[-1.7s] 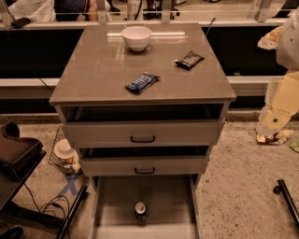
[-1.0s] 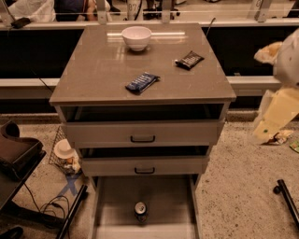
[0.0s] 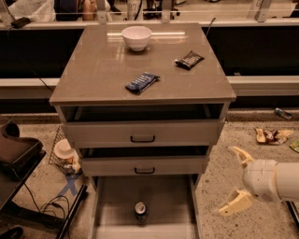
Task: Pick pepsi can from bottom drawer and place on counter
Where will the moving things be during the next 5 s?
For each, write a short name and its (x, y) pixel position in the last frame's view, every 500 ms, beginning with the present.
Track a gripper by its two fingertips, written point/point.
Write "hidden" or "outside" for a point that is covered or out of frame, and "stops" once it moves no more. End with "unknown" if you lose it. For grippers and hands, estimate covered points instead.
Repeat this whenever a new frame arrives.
robot gripper: (216, 213)/(229, 148) (212, 212)/(224, 153) (207, 211)/(219, 157) (206, 206)/(211, 158) (208, 213)/(210, 168) (208, 219)/(208, 174) (194, 226)/(192, 182) (171, 233)/(166, 189) (160, 234)/(154, 191) (156, 232)/(151, 190) (149, 227)/(146, 187)

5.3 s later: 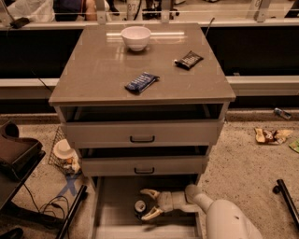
blue pepsi can: (141, 210) (139, 216) (135, 222) (135, 222) (135, 221) (139, 213) (147, 201) (159, 189) (168, 180) (177, 171) (184, 152)
robot gripper: (142, 218)/(141, 191) (134, 224)/(134, 206) (130, 231)/(129, 213) (130, 230)/(129, 213) (130, 230)/(128, 212) (134, 221)/(133, 203) (141, 209)/(141, 190) (151, 196)/(153, 177) (159, 185)/(164, 167) (167, 174)/(174, 156) (173, 152)/(184, 136)

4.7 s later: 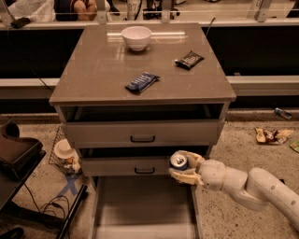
blue pepsi can: (180, 169) (186, 144) (192, 120) (197, 95) (197, 77) (177, 65) (148, 45) (115, 27) (98, 25) (86, 23) (75, 21)
robot gripper: (170, 171)/(178, 153) (174, 143)/(187, 127) (179, 115)/(197, 102) (183, 88)/(203, 76) (182, 69)/(203, 59) (162, 55)/(184, 46) (131, 33)/(154, 25) (97, 14)/(120, 8) (79, 11)/(102, 6) (68, 10)/(90, 5) (57, 8)/(78, 4)

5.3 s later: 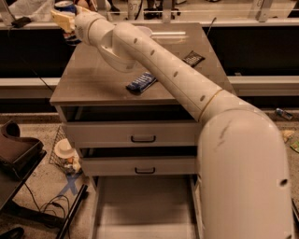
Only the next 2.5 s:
blue pepsi can: (69, 23) (76, 33) (82, 42) (86, 46) (84, 46) (83, 46)
robot gripper: (51, 12)/(72, 6) (59, 23)/(79, 18) (66, 31)/(85, 27) (71, 35)/(89, 31) (68, 35)/(87, 31) (67, 35)/(86, 31)

